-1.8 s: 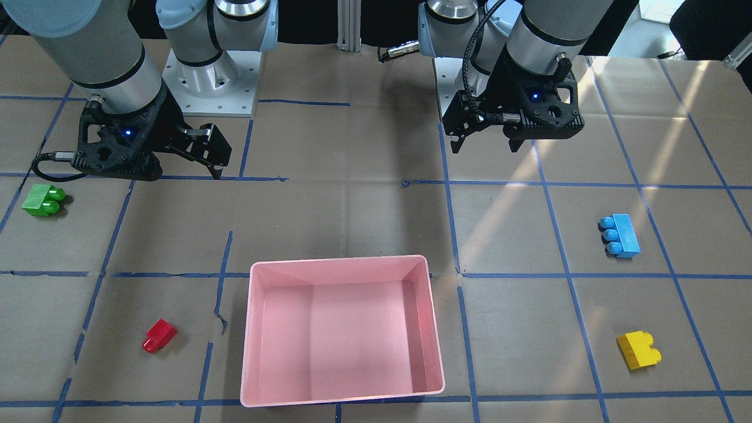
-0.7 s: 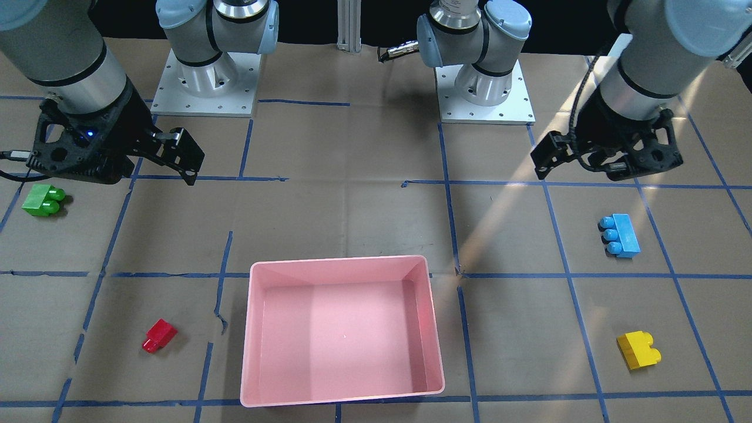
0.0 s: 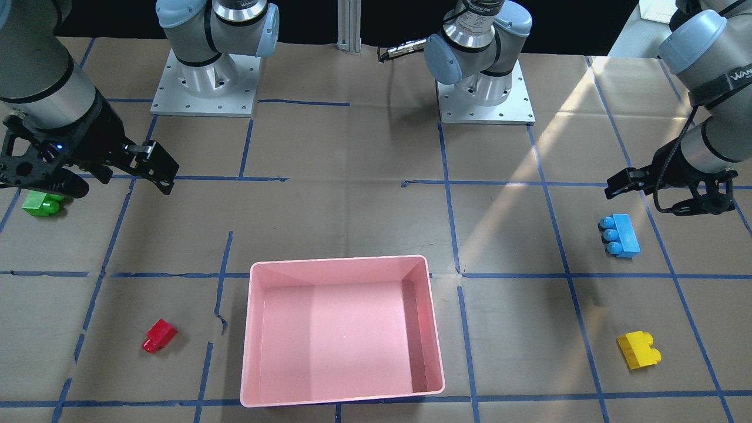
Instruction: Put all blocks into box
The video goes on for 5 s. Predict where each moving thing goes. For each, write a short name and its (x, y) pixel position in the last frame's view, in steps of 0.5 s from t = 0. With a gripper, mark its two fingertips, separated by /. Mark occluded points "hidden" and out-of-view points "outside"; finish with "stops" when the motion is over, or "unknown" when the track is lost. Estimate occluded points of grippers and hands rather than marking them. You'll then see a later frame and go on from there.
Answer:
blue block: (619, 235) (619, 235) (619, 235) (620, 236) (621, 236) (601, 256) (570, 285) (530, 308) (469, 318) (409, 328) (390, 331)
green block: (43, 200) (43, 200) (43, 200) (43, 200) (43, 200) (43, 200) (43, 200) (43, 200) (40, 200) (37, 201) (22, 200)
robot's left gripper: (641, 193)/(606, 196) (649, 221)/(614, 218) (641, 234)/(605, 229) (632, 241)/(599, 237) (626, 240)/(603, 238) (637, 244)/(612, 242) (619, 275)/(591, 274) (525, 311)/(493, 304) (433, 329)/(401, 321) (417, 321)/(379, 311) (478, 311)/(426, 303)
robot's right gripper: (169, 190)/(113, 180) (112, 190)/(54, 185) (5, 177)/outside outside (24, 173)/outside (49, 194)/(6, 196) (68, 206)/(29, 207) (70, 204)/(29, 205) (67, 201)/(27, 202) (61, 202)/(33, 203) (54, 201)/(26, 201)

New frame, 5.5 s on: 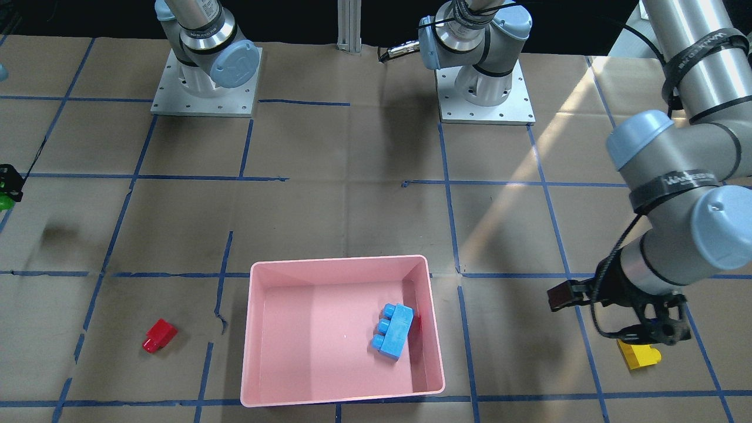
green block: (1, 197) (62, 227) (122, 257) (181, 272) (240, 286) (300, 301) stops
yellow block: (638, 349) (638, 349) (638, 349) (639, 349) (640, 349) (642, 349) (531, 348) (436, 343) (372, 327) (351, 319) (351, 317)
robot's left gripper: (601, 302)/(555, 307) (659, 318)/(620, 326) (667, 336)/(629, 345) (664, 341)/(626, 350) (652, 343)/(626, 349) (651, 343)/(625, 348) (574, 351)/(543, 348) (437, 336)/(405, 325) (373, 318)/(344, 305) (393, 317)/(348, 298) (443, 271)/(392, 254)
robot's right gripper: (18, 201)/outside (26, 226)/outside (150, 257)/(112, 255) (274, 284)/(241, 281) (307, 294)/(271, 291) (308, 308)/(257, 305) (235, 334)/(179, 333) (161, 337)/(107, 339) (154, 337)/(106, 333) (169, 334)/(125, 325) (181, 332)/(144, 318)

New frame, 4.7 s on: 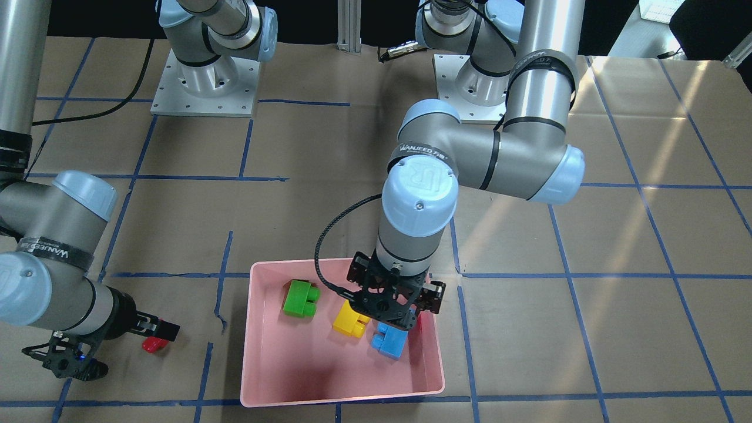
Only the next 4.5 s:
red block: (159, 336) (159, 336) (152, 339) (183, 333) (233, 322) (283, 310) (278, 355) (275, 384) stops
robot's left gripper: (413, 309)/(365, 290) (452, 250)/(399, 234) (484, 195)/(429, 183) (515, 160)/(458, 153) (527, 158)/(470, 153) stops
robot's right gripper: (174, 333)/(133, 320) (181, 334)/(146, 320) (171, 334)/(153, 328) (160, 339)/(143, 335) (217, 315)/(196, 315) (296, 313)/(276, 315) (314, 333)/(279, 337) (300, 294)/(246, 299) (234, 213)/(173, 213) (217, 157)/(157, 158)

